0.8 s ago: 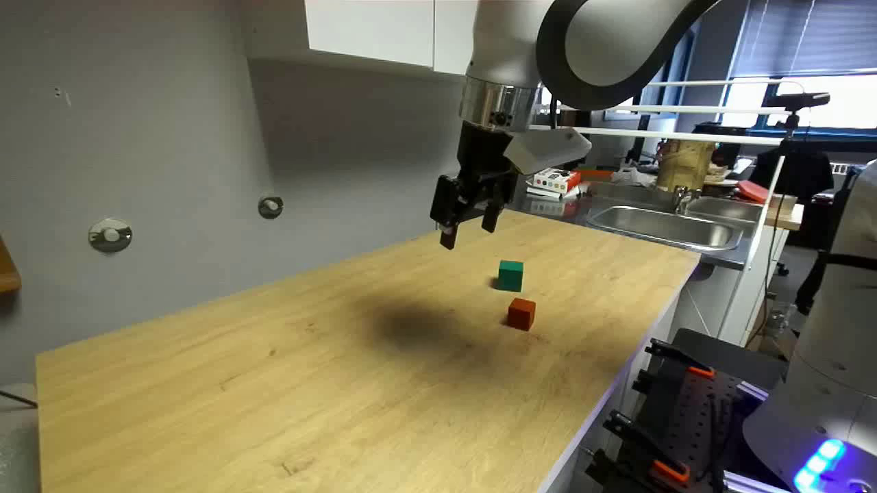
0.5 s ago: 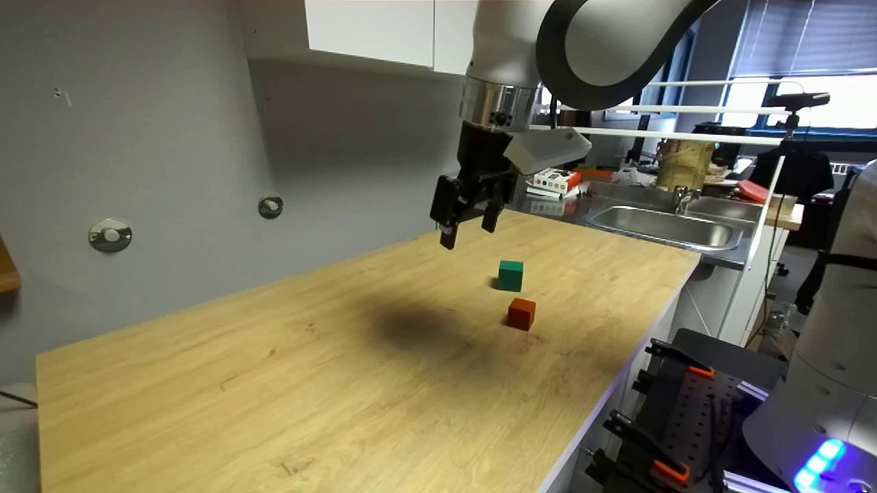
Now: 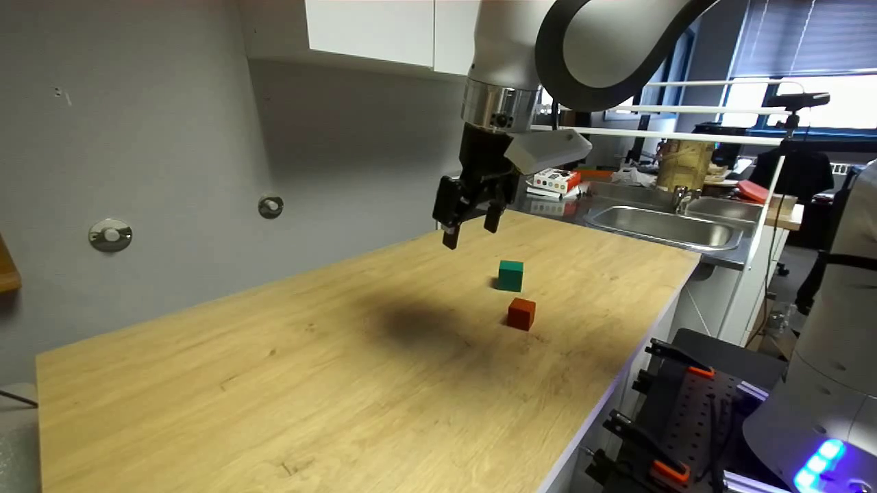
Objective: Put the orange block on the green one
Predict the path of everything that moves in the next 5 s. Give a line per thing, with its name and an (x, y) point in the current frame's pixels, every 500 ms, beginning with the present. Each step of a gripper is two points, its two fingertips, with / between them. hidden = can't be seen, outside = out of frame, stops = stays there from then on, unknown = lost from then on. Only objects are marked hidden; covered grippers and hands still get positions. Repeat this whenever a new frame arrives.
orange block: (521, 314) (521, 314) (521, 314) (521, 314) (518, 314) (511, 312) (508, 292) (510, 263) (518, 251) stops
gripper: (488, 229)/(452, 244) (515, 250)/(478, 261) (543, 289)/(500, 294) (542, 301)/(497, 302) (532, 307)/(489, 308) (519, 318)/(498, 319) (513, 298)/(493, 297) (516, 263)/(497, 260) (525, 255)/(507, 252) (529, 263)/(511, 260) (527, 262)/(508, 260)

